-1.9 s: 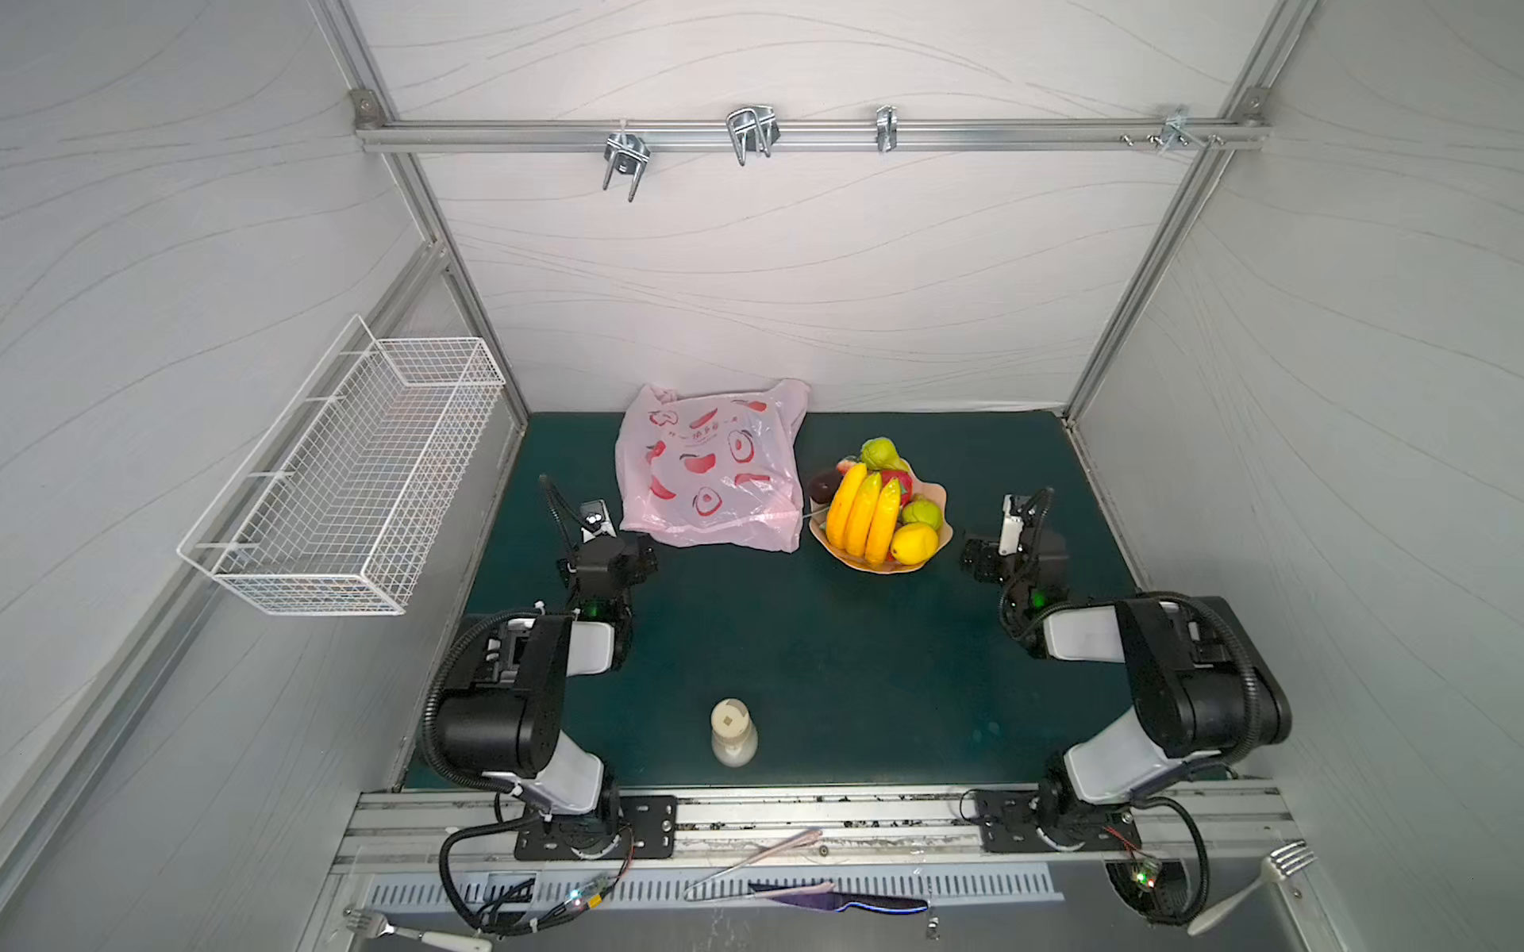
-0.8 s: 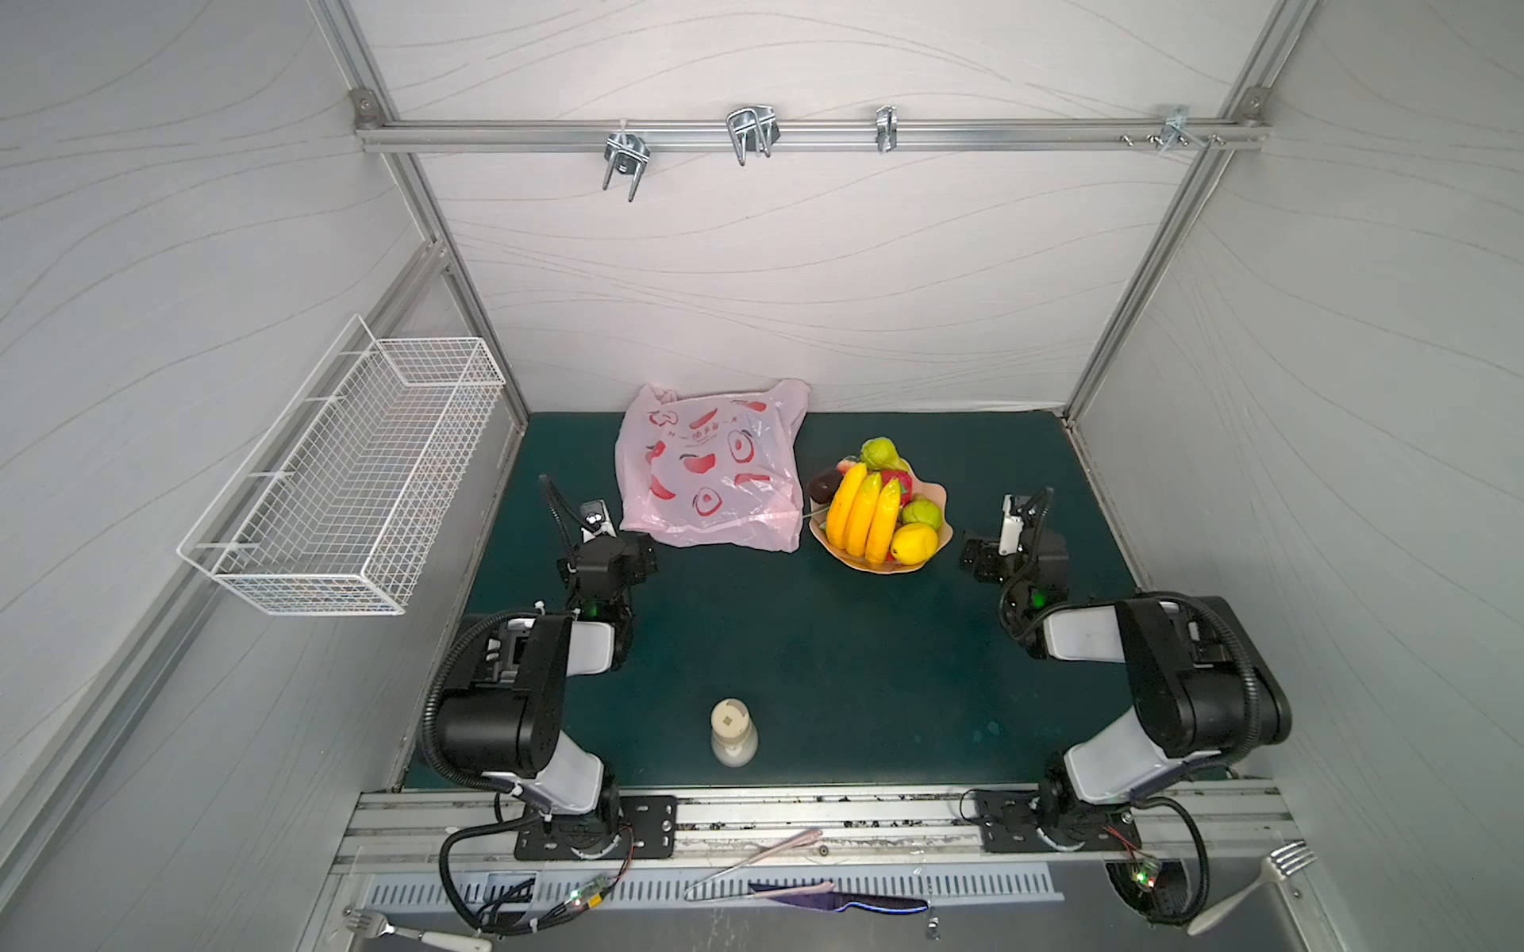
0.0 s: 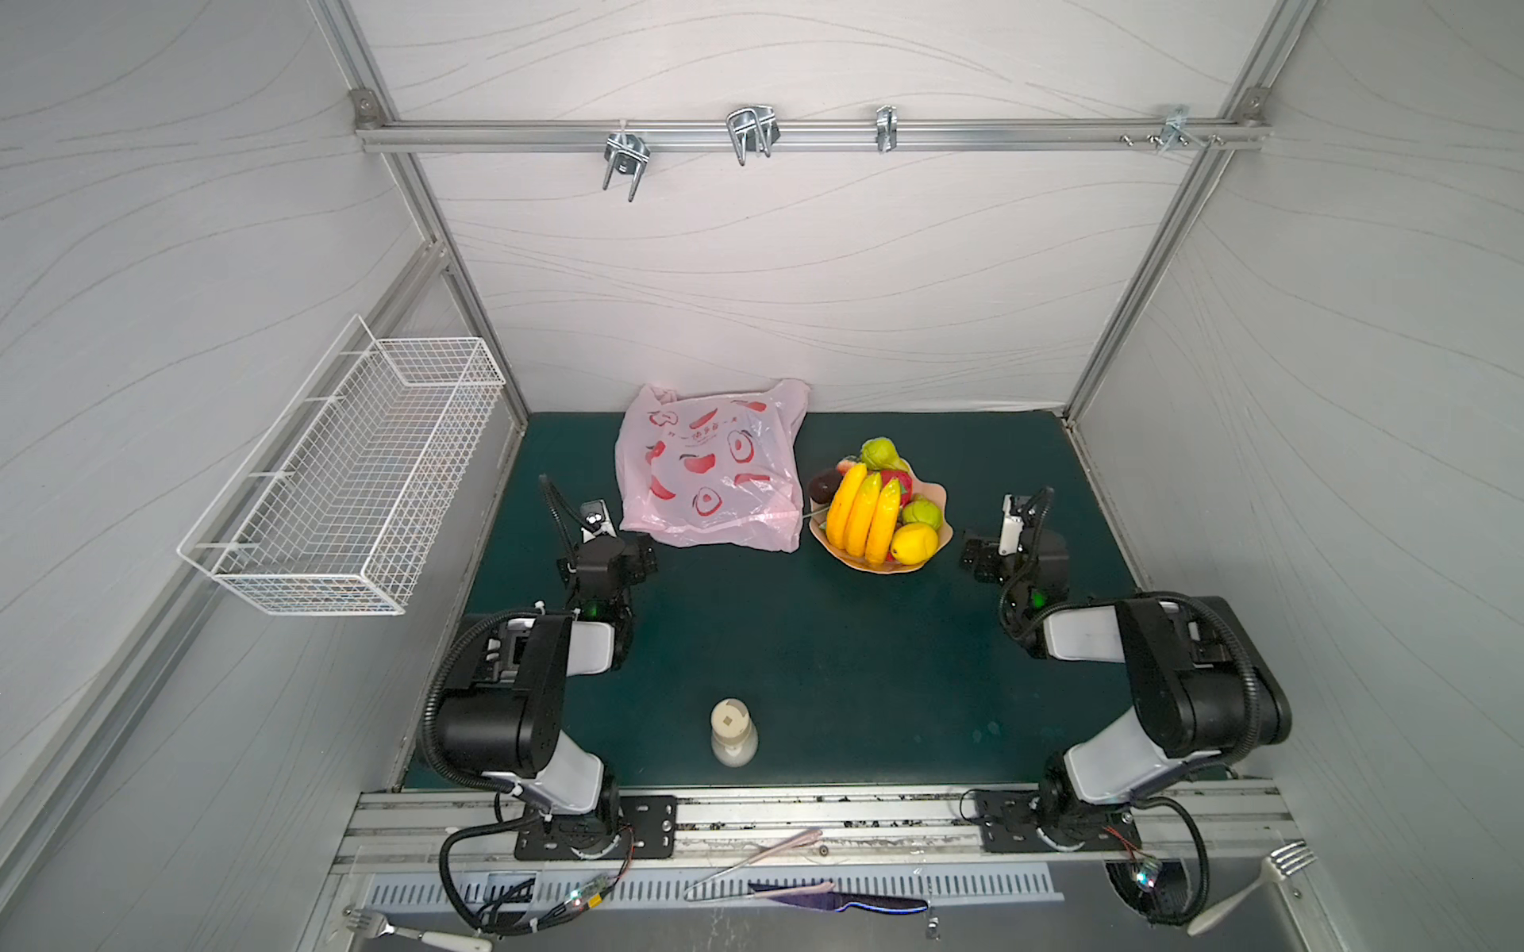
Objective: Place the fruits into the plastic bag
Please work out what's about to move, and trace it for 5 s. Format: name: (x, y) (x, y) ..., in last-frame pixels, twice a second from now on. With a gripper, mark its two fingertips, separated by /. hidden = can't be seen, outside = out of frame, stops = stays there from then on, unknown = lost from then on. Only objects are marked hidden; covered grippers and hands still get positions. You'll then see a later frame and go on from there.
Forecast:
pink plastic bag: (710, 466) (709, 468) (708, 476) (707, 478) (707, 478) (707, 480) (707, 495) (672, 522) (642, 541) stops
robot's left gripper: (578, 544)/(635, 531) (576, 535)/(636, 522) (595, 530)/(650, 504) (699, 535)/(751, 504) (734, 574)/(776, 537) (747, 561)/(776, 523) (733, 569)/(734, 568) (665, 590)/(666, 589) (601, 622)/(603, 622) (570, 606)/(614, 598) (664, 581)/(711, 560)
robot's right gripper: (967, 533)/(1023, 537) (962, 523)/(1021, 524) (971, 512)/(1028, 520) (948, 534)/(993, 540) (943, 542)/(987, 544) (941, 553)/(983, 555) stops

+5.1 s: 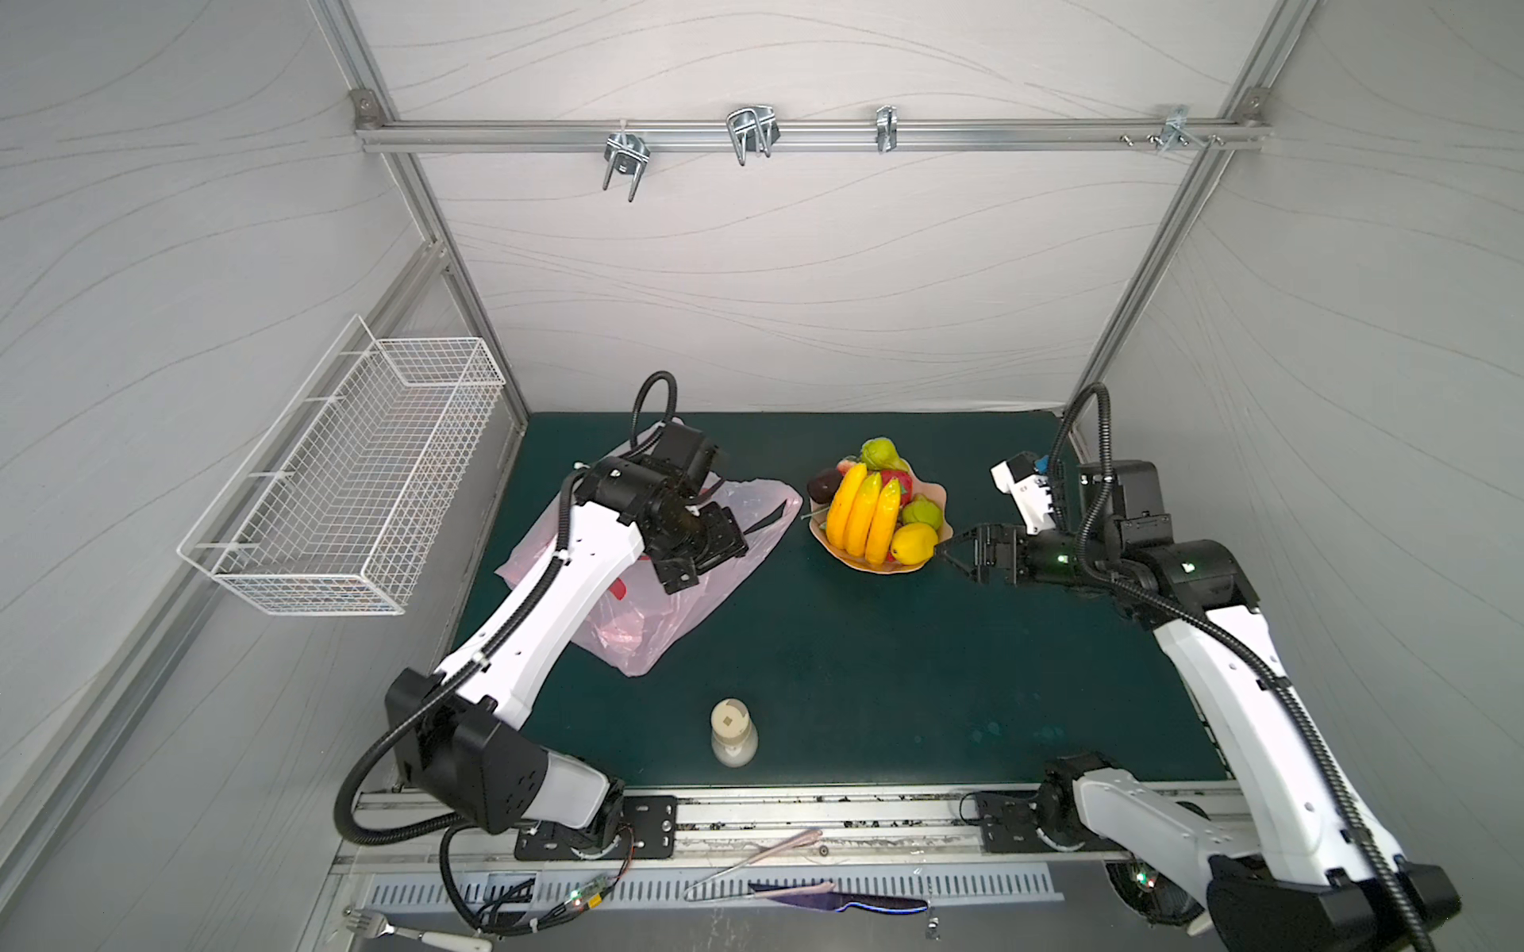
pink plastic bag: (643, 547) (643, 545) (640, 542) (637, 539) (632, 549) (648, 571) (657, 576) stops
robot's left gripper: (696, 577)/(739, 551) (766, 556)/(794, 511) (772, 533)/(788, 490) (757, 509)/(758, 506) (740, 548)/(741, 547) (686, 616)/(687, 616) (675, 627)/(676, 627) stops
robot's right gripper: (935, 552)/(978, 552) (938, 554)/(981, 555) (940, 555)/(982, 555) (934, 548)/(976, 551) (929, 548)/(971, 554) (901, 557)/(937, 558) (879, 525)/(910, 524) (872, 513)/(897, 512) (870, 507)/(890, 505) stops

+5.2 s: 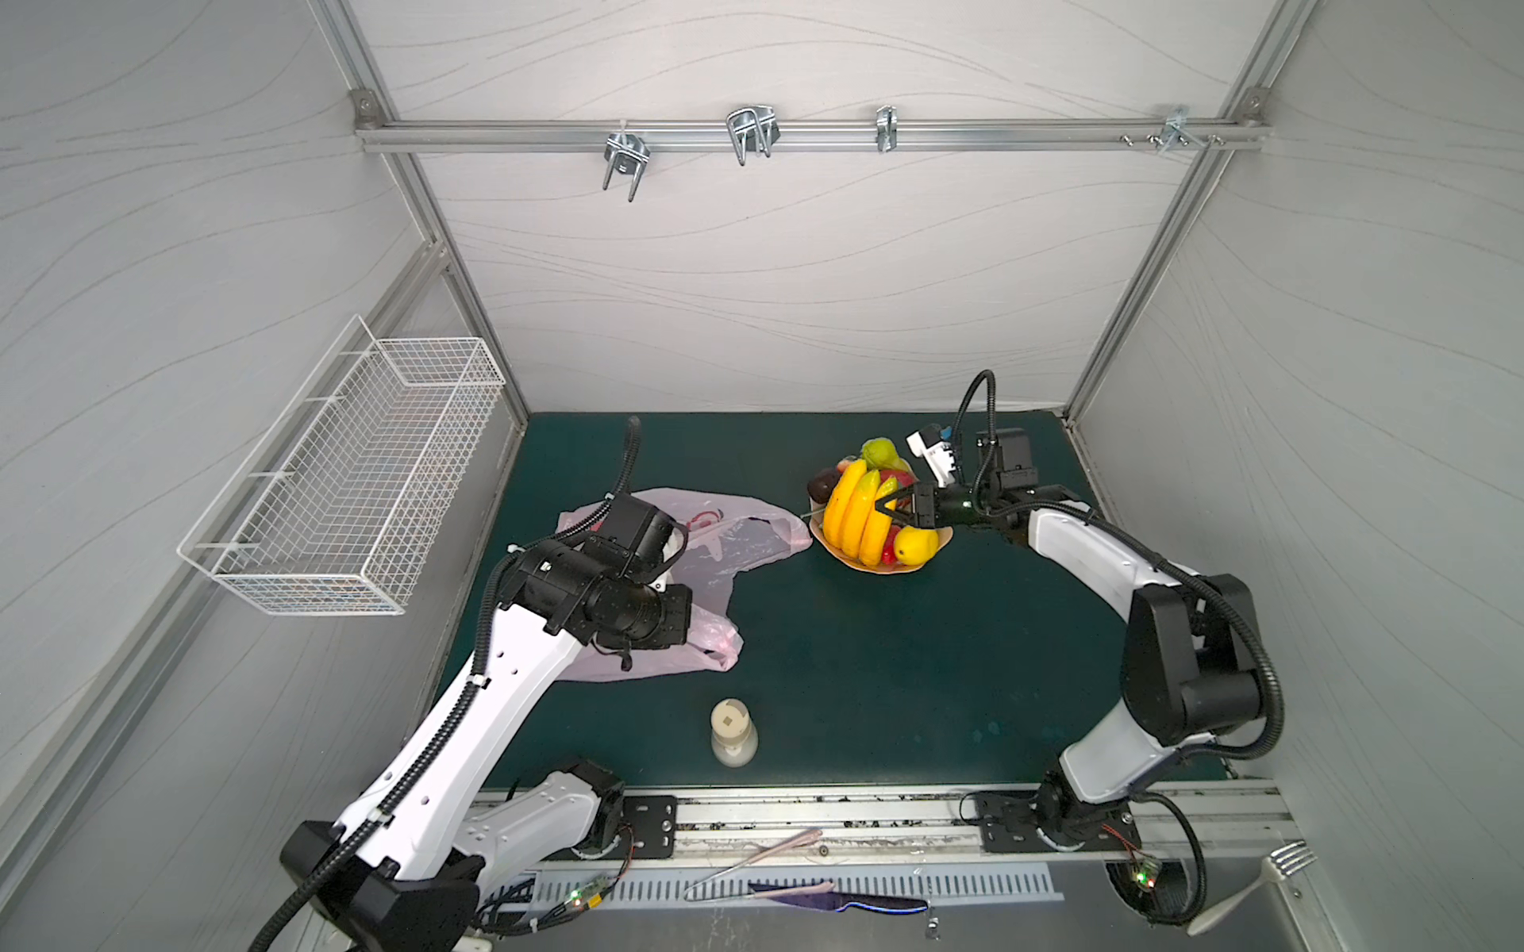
bunch of bananas: (857, 514) (860, 506) (859, 492) (848, 486) (805, 521) (760, 555) (737, 573) (720, 599) (702, 605) (687, 623) (668, 611)
robot's left gripper: (677, 630)/(678, 630) (676, 630)/(678, 630) (676, 630)/(677, 630) (677, 626)/(678, 626) (682, 620)/(683, 620) (705, 605)/(706, 605) (712, 597)/(713, 597) (721, 600)/(721, 600) (713, 588)/(713, 588) (722, 571)/(723, 571) (702, 612)/(703, 612)
robot's right gripper: (876, 506)/(884, 506) (884, 494)/(891, 496) (887, 479)/(891, 484) (891, 467)/(891, 472) (815, 539)/(817, 540) (788, 542)/(792, 545) (755, 572)/(759, 573) (727, 590)/(734, 592) (706, 606)/(712, 606) (707, 611)/(714, 607) (693, 582)/(699, 581)

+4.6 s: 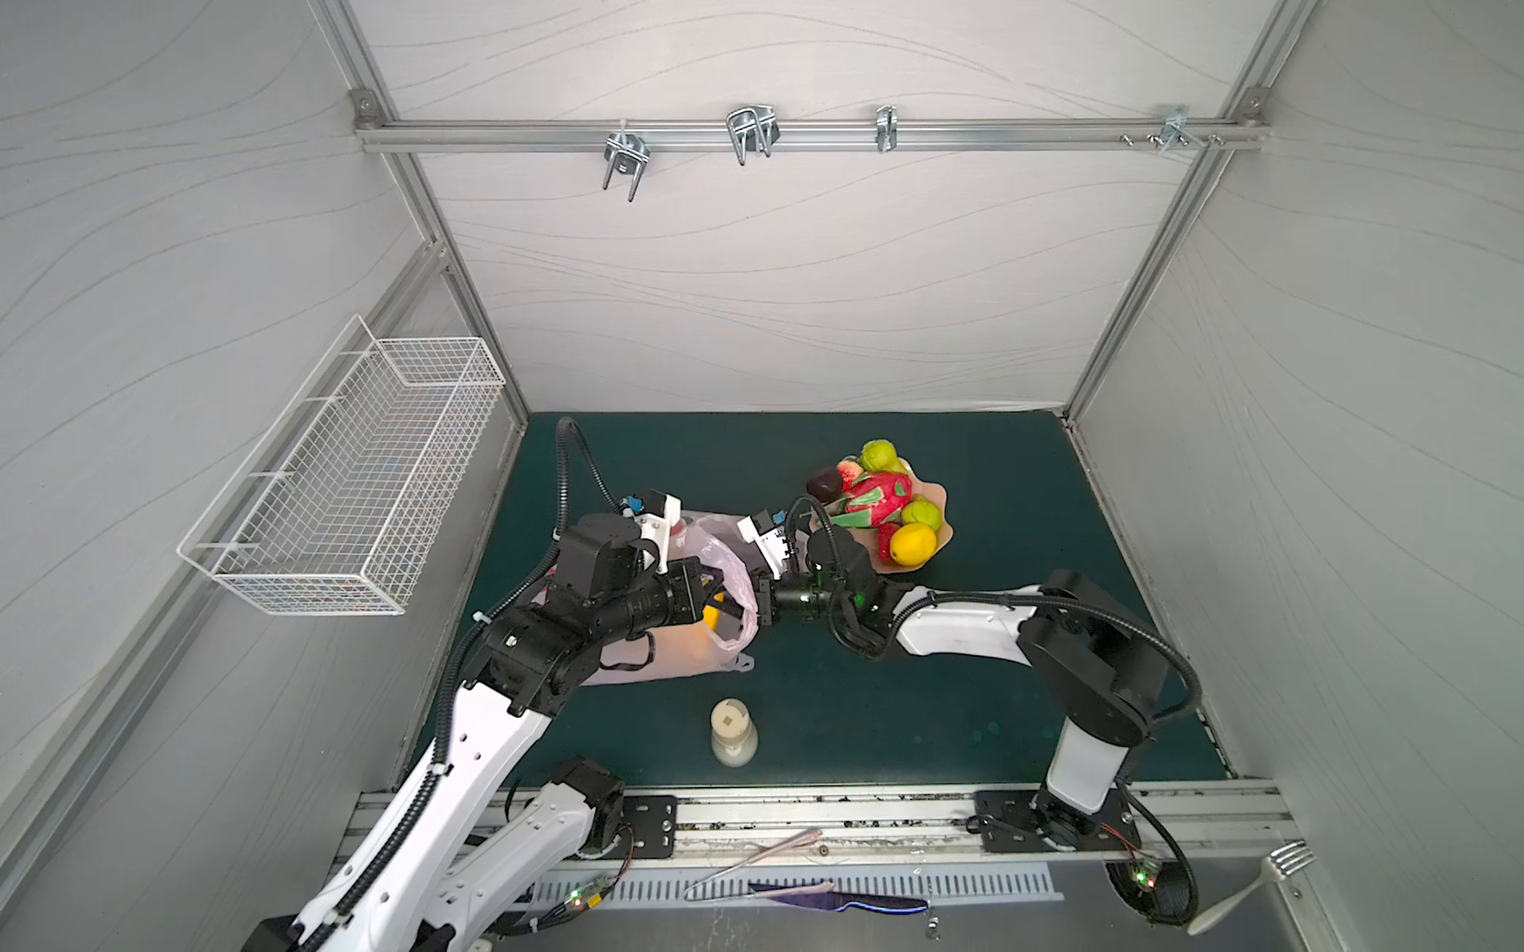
pink plastic bag: (657, 600) (642, 603) (631, 605) (632, 598) (633, 593) (632, 595) (630, 598) (629, 599) (663, 580) (703, 559) (712, 560)
bunch of bananas: (683, 619) (663, 609) (645, 605) hidden hidden hidden hidden hidden hidden (676, 584) (676, 587)
robot's left gripper: (720, 576)/(721, 576) (696, 616)/(697, 616) (690, 625)/(691, 625) (688, 631)/(689, 631) (669, 641)/(670, 641) (644, 658)/(645, 657) (640, 659)/(641, 659) (642, 659)/(643, 658) (650, 635)/(651, 635) (671, 610)/(672, 609) (686, 606)/(687, 605)
robot's right gripper: (706, 596)/(713, 593) (683, 594)/(688, 594) (657, 611)/(660, 613) (635, 629)/(647, 643) (678, 618)/(698, 630) (733, 605)/(772, 606) (744, 581)/(788, 568) (754, 556)/(775, 548) (792, 488)/(793, 488) (800, 495)/(809, 492) (838, 480)/(887, 483)

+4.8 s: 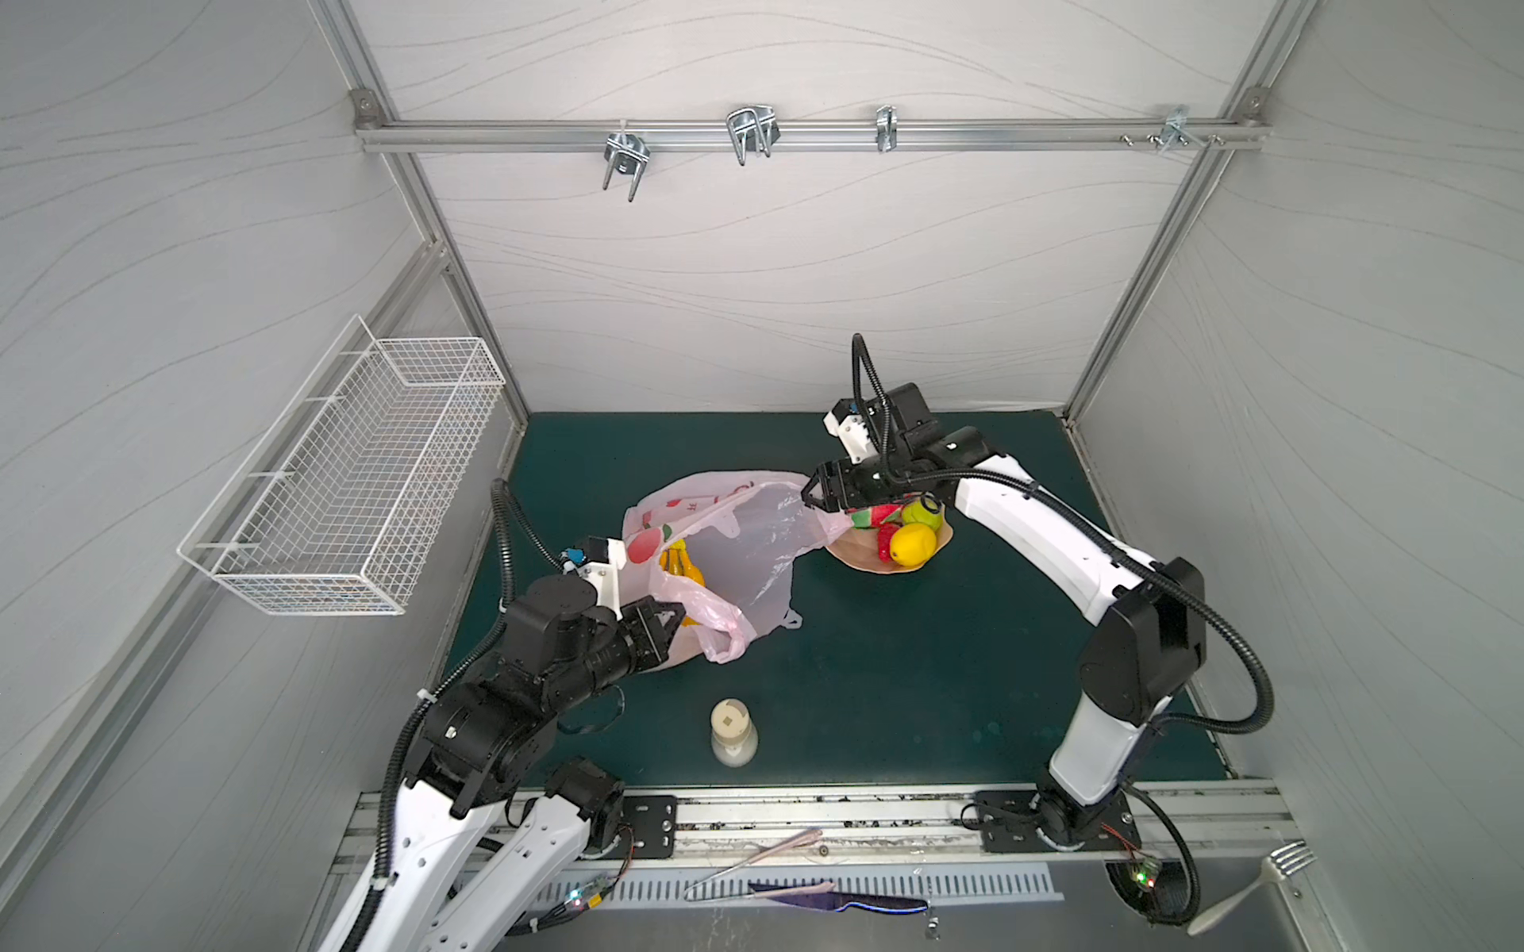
yellow lemon: (912, 545) (912, 545) (913, 546) (913, 548) (912, 550) (913, 548) (915, 542) (911, 499) (827, 555) (805, 581) (783, 595)
robot's left gripper: (681, 608)/(682, 608) (690, 606)/(691, 606) (695, 606)/(696, 606) (696, 606)/(697, 606) (697, 606)/(698, 606) (697, 606)/(698, 606) (697, 606)/(698, 606) (698, 606)/(699, 606) (702, 603)/(703, 603) (707, 592)/(708, 592) (714, 587)/(715, 587)
robot's right gripper: (805, 495)/(839, 491) (902, 481)/(955, 493) (909, 540)/(959, 552) (892, 545)/(945, 551) (888, 544)/(942, 547) (887, 545)/(933, 547) (893, 539)/(932, 541) (895, 481)/(935, 488) (809, 558)/(841, 545) (781, 596)/(809, 570) (763, 614)/(790, 586)

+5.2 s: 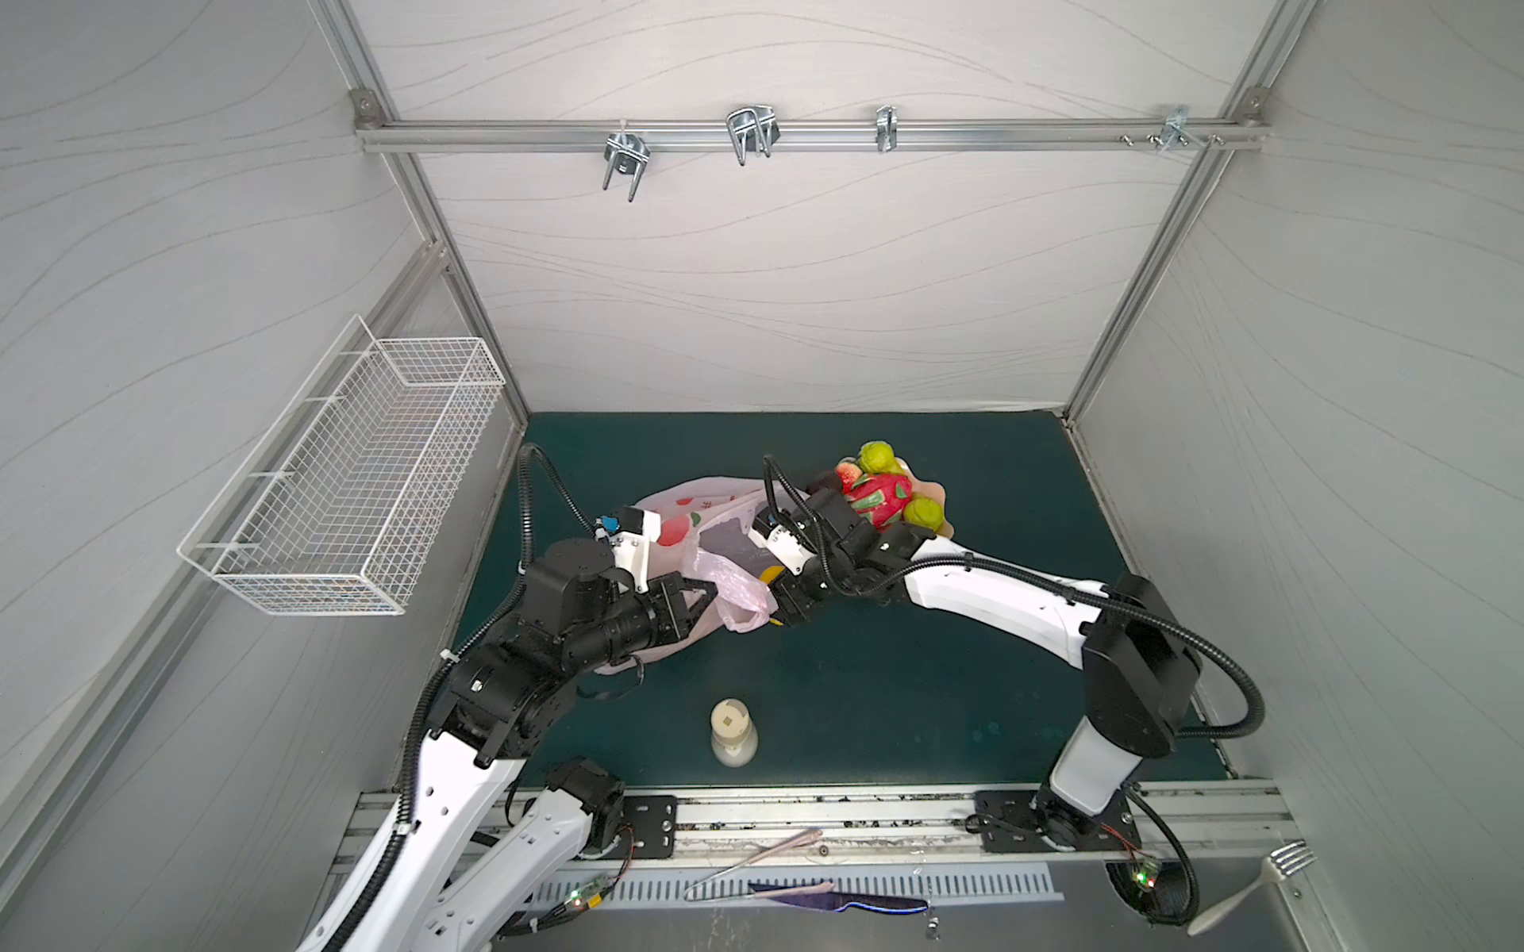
pink plastic bag: (705, 566) (699, 572) (692, 577) (688, 585) (691, 593) (700, 593) (717, 590) (725, 589) stops
yellow lemon: (779, 590) hidden hidden hidden hidden hidden (683, 585) stops
robot's left gripper: (715, 589)/(716, 588) (708, 604)/(709, 603) (711, 598)/(712, 598) (712, 607)/(713, 607) (706, 608)/(707, 608) (687, 614)/(688, 614) (678, 622)/(679, 621) (683, 624)/(684, 623) (696, 619)/(697, 618) stops
robot's right gripper: (761, 606)/(787, 580) (744, 576)/(770, 555) (719, 583)/(749, 574) (679, 609)/(709, 615) (648, 636)/(679, 650) (648, 641)/(686, 661) (712, 595)/(753, 608) (752, 604)/(800, 598) (822, 555)/(868, 549) (913, 523)/(966, 519) (913, 524)/(959, 508)

